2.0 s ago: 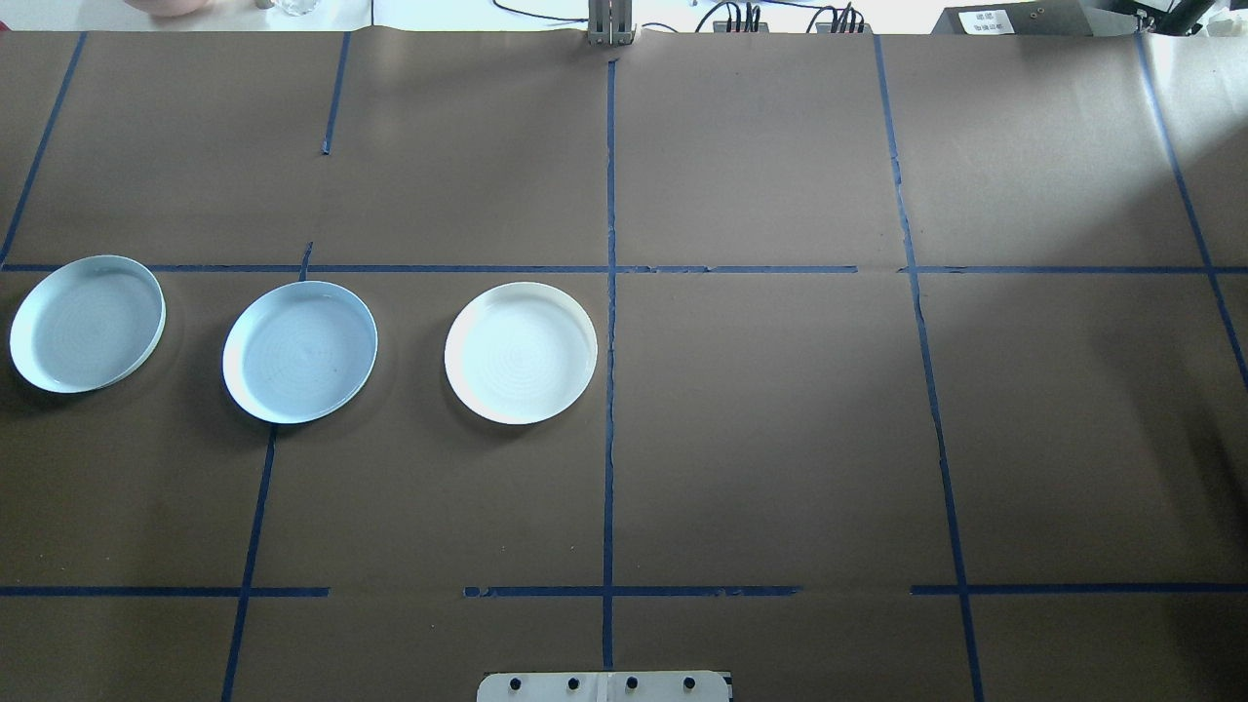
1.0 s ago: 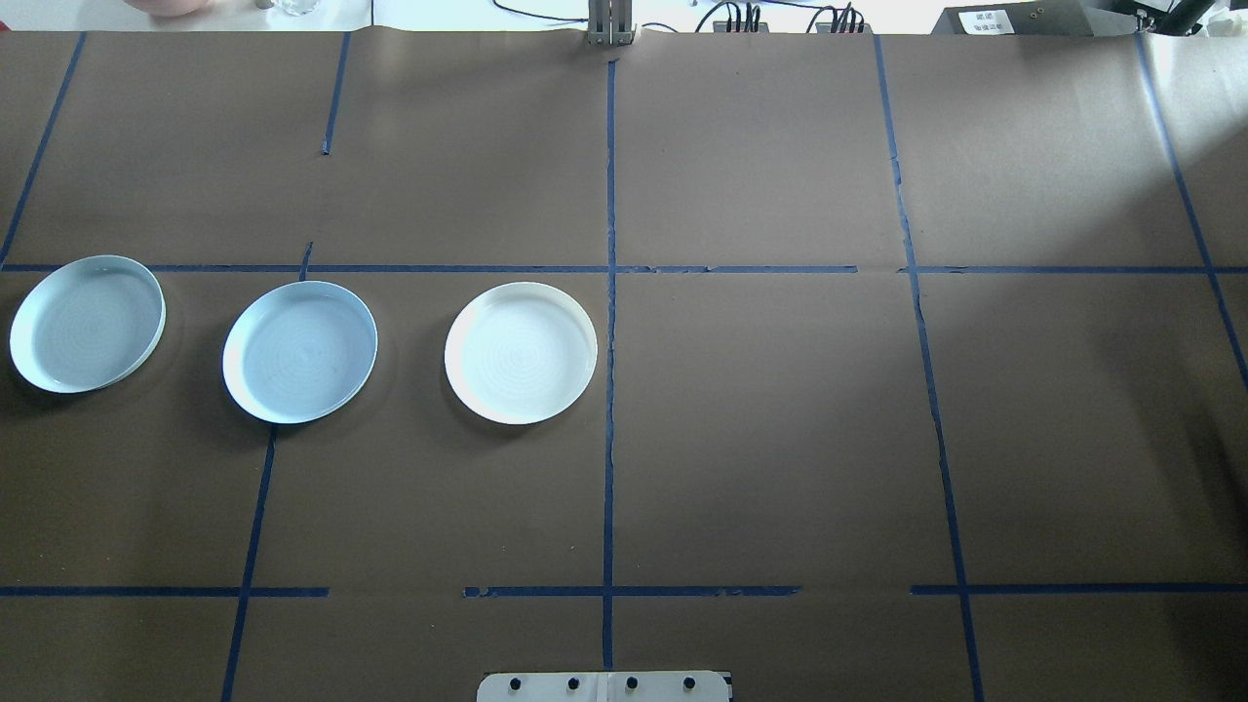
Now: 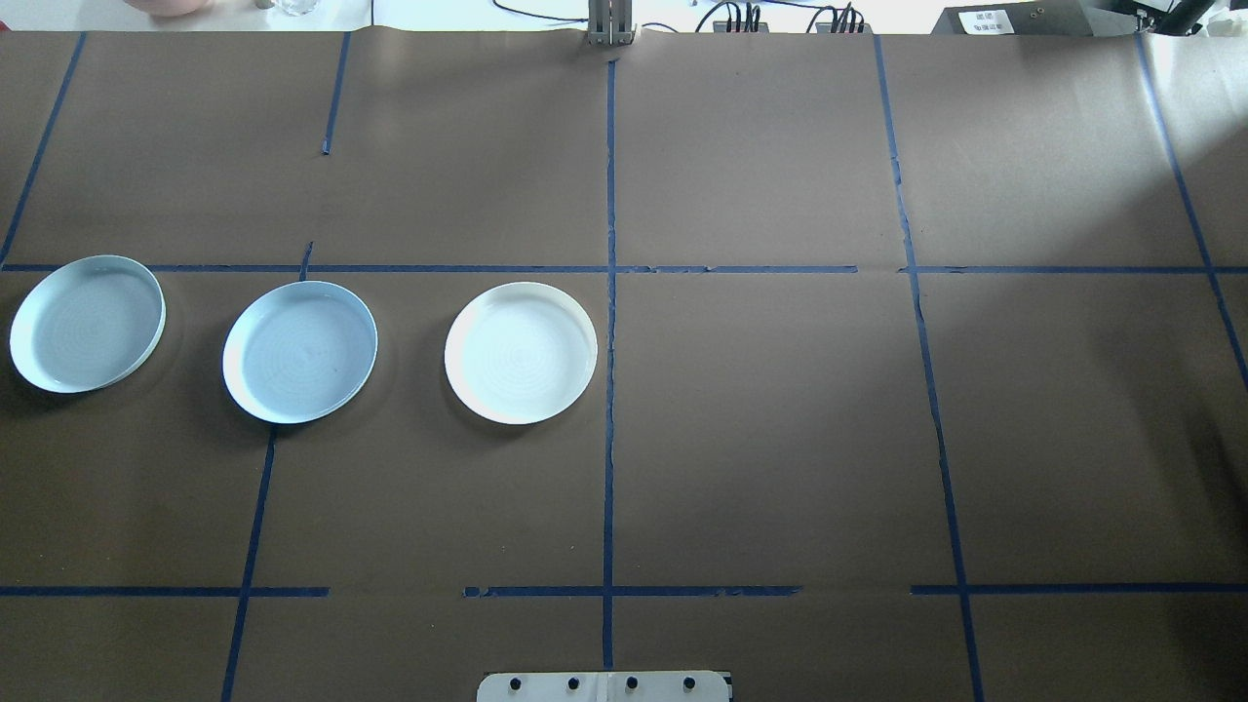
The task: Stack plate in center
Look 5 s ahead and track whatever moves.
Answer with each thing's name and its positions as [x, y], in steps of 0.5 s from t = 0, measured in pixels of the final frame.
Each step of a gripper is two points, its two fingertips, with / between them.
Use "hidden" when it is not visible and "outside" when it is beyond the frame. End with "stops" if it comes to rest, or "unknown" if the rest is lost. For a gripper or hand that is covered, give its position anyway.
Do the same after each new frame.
light blue plate: [88, 324] [88, 324] [88, 324] [88, 324] [88, 324] [88, 324] [88, 324] [100, 333] [108, 330] [133, 309] [232, 324]
robot gripper: outside outside [9, 299]/[0, 324] [28, 307]/[8, 327] [41, 315]/[15, 331] [39, 322]/[21, 331] [34, 325]/[23, 333] [42, 330]/[31, 338] [50, 330]/[38, 338] [72, 319]/[62, 326] [173, 336]/[163, 344]

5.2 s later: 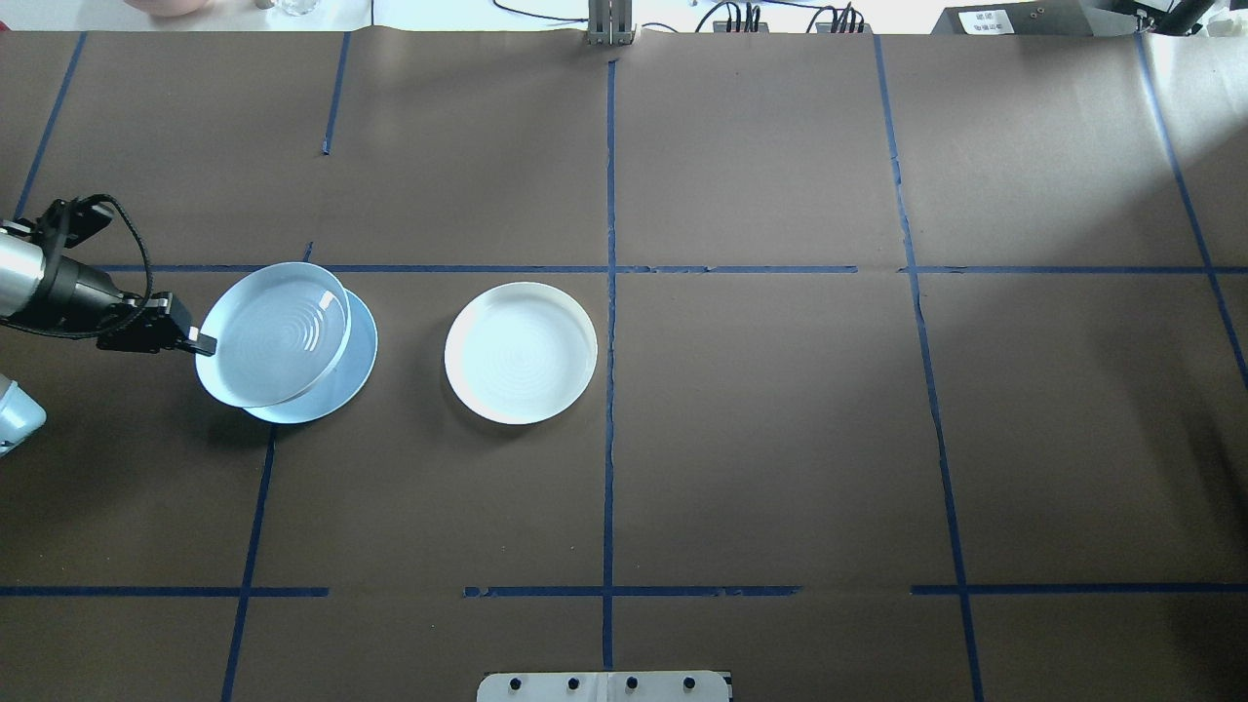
light blue plate: [273, 333] [303, 340] [308, 336] [303, 353] [299, 352] [295, 343] [291, 337] [298, 351] stops
robot gripper: [215, 345]/[205, 353] [244, 352]/[234, 360] [251, 348]/[240, 356] [242, 365]/[233, 373] [237, 363]/[227, 371] [233, 355]/[223, 363] [229, 348]/[216, 357] [236, 337]/[199, 357] [254, 316]/[195, 343] [346, 287]/[281, 314] [429, 303]/[358, 327]

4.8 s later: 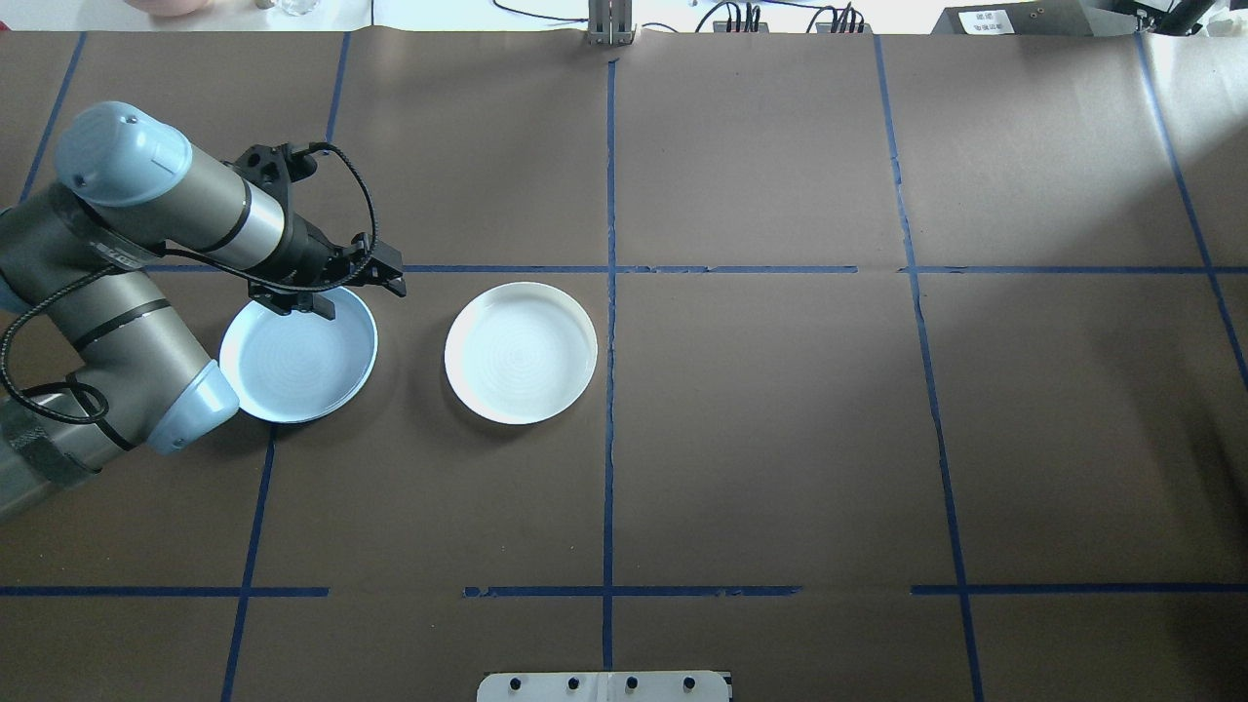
white plate: [521, 353] [521, 353] [521, 353] [521, 353] [521, 353] [526, 353] [506, 317] [449, 291] [351, 298] [298, 318] [285, 312]
robot gripper: [404, 287]/[333, 312] [454, 320]/[382, 343] [473, 345]/[411, 363] [475, 359]/[433, 372] [465, 363]/[449, 371] [464, 361]/[454, 369] [440, 324]/[432, 331] [377, 298]/[369, 306] [277, 300]/[270, 307] [225, 318]/[218, 325] [211, 312]/[204, 320]

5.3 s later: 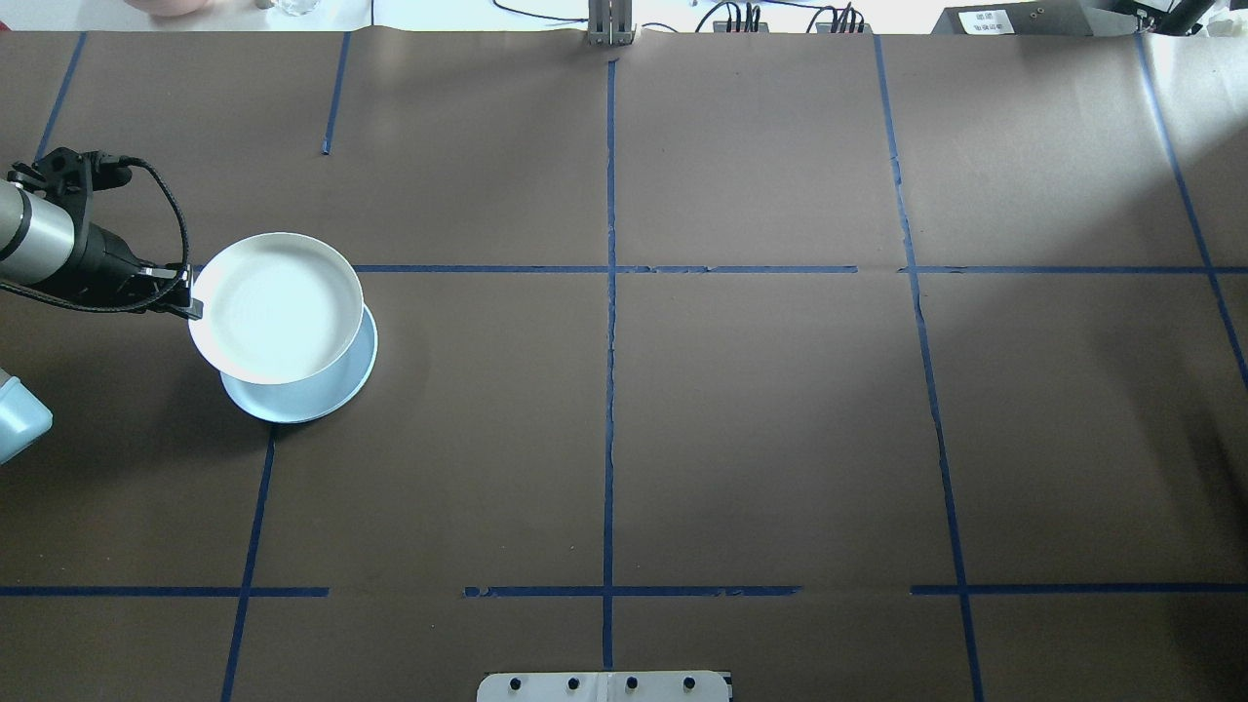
white plate: [277, 308] [280, 312] [283, 312] [284, 316] [285, 323] [285, 324] [292, 337] [296, 348] stops
robot gripper: [203, 308]/[195, 316] [206, 312]/[199, 319] [209, 312]/[201, 320] [210, 316]/[202, 324] [211, 323]/[203, 330] [212, 324]/[203, 331] [219, 324]/[198, 333] [229, 321]/[180, 332] [194, 304]/[128, 314] [72, 268]/[28, 278] outside

